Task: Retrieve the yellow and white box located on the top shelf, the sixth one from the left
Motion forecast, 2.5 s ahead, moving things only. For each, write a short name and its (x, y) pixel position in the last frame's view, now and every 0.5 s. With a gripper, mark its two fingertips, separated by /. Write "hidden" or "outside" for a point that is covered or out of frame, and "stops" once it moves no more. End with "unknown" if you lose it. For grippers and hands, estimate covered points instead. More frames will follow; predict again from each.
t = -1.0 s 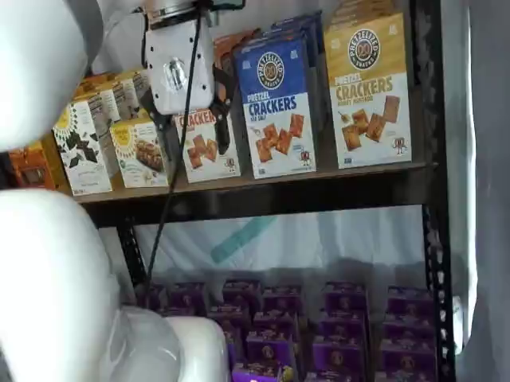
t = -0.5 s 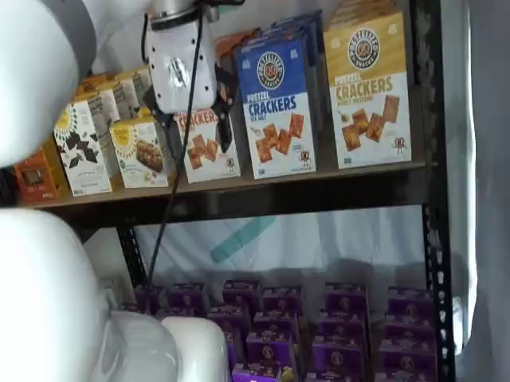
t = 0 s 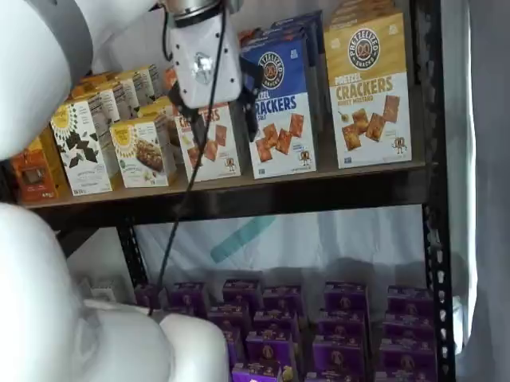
gripper: (207, 144)/(253, 137) (245, 131)/(292, 123) (263, 121)/(310, 114) (279, 112)/(328, 104) (291, 109)/(340, 99) (298, 107)/(348, 99)

